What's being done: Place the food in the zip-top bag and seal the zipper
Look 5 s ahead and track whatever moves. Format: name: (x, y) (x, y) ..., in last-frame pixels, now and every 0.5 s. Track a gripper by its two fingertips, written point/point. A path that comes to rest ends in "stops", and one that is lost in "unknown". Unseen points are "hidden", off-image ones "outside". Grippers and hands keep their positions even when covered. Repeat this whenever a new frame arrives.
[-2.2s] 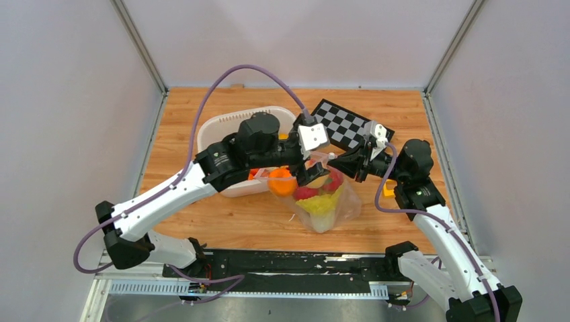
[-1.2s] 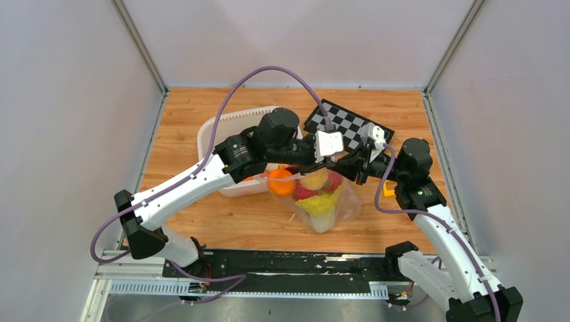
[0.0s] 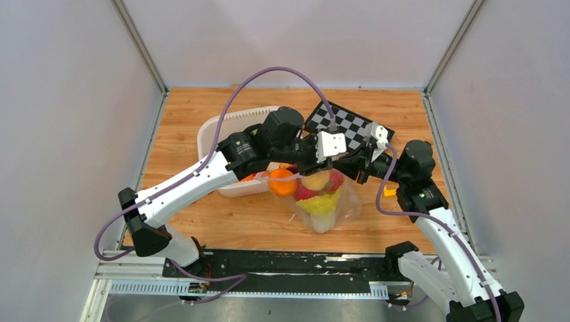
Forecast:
robot's left gripper: (331, 154)/(333, 169) (331, 158)/(332, 174) (333, 163)/(333, 170) (334, 164)/(334, 168) (335, 163)/(335, 164) (332, 162)/(332, 162) (313, 164)/(313, 164) (304, 168)/(304, 168) (308, 167)/(308, 167) stops
robot's right gripper: (329, 162)/(329, 161) (330, 162)/(330, 162) (329, 163)/(330, 163) (329, 164)/(329, 163) (329, 164)/(329, 163) (330, 163)/(330, 162) (331, 161)/(331, 161) (331, 161)/(331, 161) (328, 165)/(334, 143) (321, 168)/(322, 151) (318, 162)/(318, 162)

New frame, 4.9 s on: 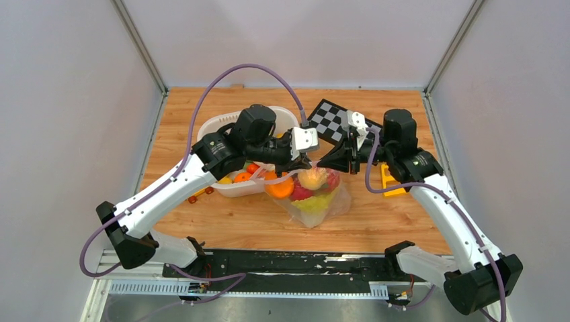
clear zip-top bag of toy food: (313, 190) (313, 191) (311, 190) (308, 189) (310, 189) (312, 189) (314, 188) (323, 184) (338, 165) (343, 166) (346, 143)
robot's left gripper: (311, 166)/(311, 166) (303, 168)/(303, 168) (293, 170)/(293, 170) (280, 171)/(280, 171) (275, 173)/(275, 173) (265, 178)/(265, 178) (263, 179)/(263, 179) (265, 168)/(273, 185) (253, 153)/(271, 175) (260, 155)/(280, 174) (264, 160)/(283, 177)
robot's right gripper: (318, 163)/(318, 162) (321, 162)/(321, 161) (323, 160)/(323, 159) (324, 159)/(324, 159) (326, 160)/(326, 159) (330, 156)/(330, 155) (332, 156)/(332, 155) (338, 151)/(338, 151) (346, 139)/(346, 138) (357, 128)/(358, 128) (353, 137)/(354, 136)

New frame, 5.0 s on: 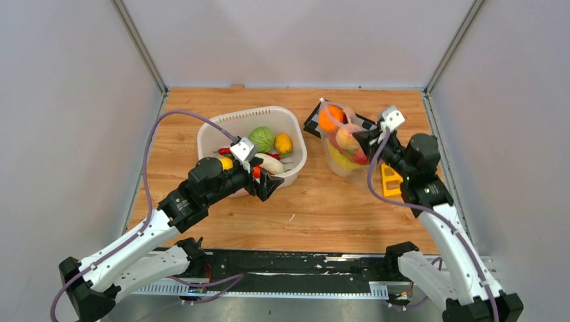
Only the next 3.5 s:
clear zip-top bag of toy food: (347, 142) (327, 163) (320, 192) (320, 213) stops
robot's left gripper: (264, 160)/(283, 177) (263, 156)/(283, 171) (262, 156)/(283, 172) (269, 168)/(286, 184) (280, 201)/(292, 218) (290, 218)/(299, 235) (286, 207)/(297, 226) (259, 165)/(281, 181)
robot's right gripper: (354, 133)/(354, 133) (342, 169)/(343, 167) (342, 184)/(351, 167) (340, 175)/(352, 167) (334, 187)/(339, 184) (321, 205)/(322, 204) (318, 204)/(325, 199) (347, 164)/(372, 162)

